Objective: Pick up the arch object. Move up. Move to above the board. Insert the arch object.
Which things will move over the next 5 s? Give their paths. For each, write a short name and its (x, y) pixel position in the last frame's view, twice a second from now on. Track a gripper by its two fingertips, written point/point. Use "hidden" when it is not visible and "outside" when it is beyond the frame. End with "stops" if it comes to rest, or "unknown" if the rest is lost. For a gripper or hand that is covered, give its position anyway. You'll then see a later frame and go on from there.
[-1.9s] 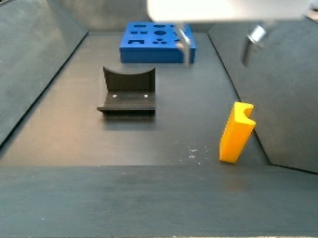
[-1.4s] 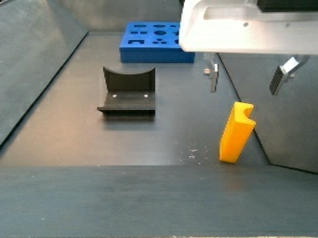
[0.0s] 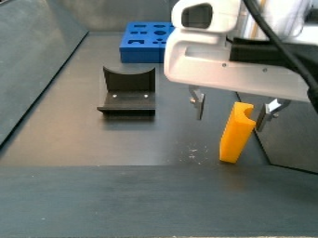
yellow arch block: (237, 132) (237, 132) (242, 132) (245, 128) (246, 124) (248, 117) (256, 103) (265, 87) (276, 67) (287, 46) (297, 28)
gripper: (203, 117)/(255, 127) (214, 124)/(264, 133) (226, 126)/(248, 130) (228, 127)/(251, 131) (226, 124)/(250, 129) (231, 111)/(256, 116) (236, 100)/(262, 105) (245, 80)/(273, 85) (255, 61)/(285, 65) (269, 32)/(302, 36) outside

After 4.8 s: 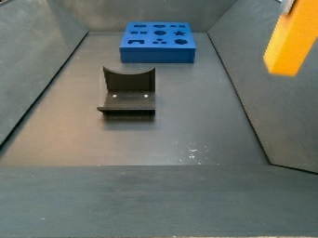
yellow arch block: (294, 34) (302, 19) hidden hidden hidden hidden hidden hidden (161, 3) (156, 9) (149, 17)
gripper: (278, 10)/(314, 14) outside outside outside outside outside outside outside outside outside (148, 12)/(149, 16)

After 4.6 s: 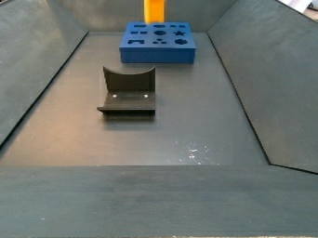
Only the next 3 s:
yellow arch block: (154, 10) (148, 19) (142, 22) (138, 24) (137, 25) (137, 27) (136, 28)
gripper: outside (147, 14)/(148, 18) (140, 18)/(140, 23) (138, 17)/(137, 22) (138, 18)/(135, 22) (135, 18)/(133, 23) (138, 29)/(136, 33)

